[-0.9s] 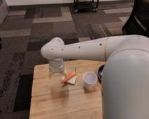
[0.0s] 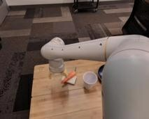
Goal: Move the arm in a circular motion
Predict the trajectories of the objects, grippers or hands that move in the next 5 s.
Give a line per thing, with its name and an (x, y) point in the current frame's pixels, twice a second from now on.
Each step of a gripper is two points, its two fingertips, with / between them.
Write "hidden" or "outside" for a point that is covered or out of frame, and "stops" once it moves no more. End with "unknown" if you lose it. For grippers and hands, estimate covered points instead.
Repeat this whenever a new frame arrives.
robot's right gripper: (53, 78)/(67, 76) (53, 78)/(67, 76) (53, 78)/(67, 76) (53, 78)/(67, 76) (53, 78)/(67, 76) (53, 78)/(67, 76) (53, 78)/(67, 76) (53, 78)/(67, 76) (53, 77)/(68, 75) (50, 75)/(63, 71) (51, 67)/(63, 63)

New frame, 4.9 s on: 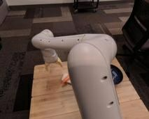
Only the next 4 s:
robot's right gripper: (50, 69)/(63, 65) (60, 59)/(71, 55) (75, 53)/(87, 51) (96, 56)/(110, 56) (106, 68)/(122, 70) (94, 83)/(112, 84) (58, 95)/(74, 87) (44, 85)/(56, 75) (52, 65)/(63, 57)

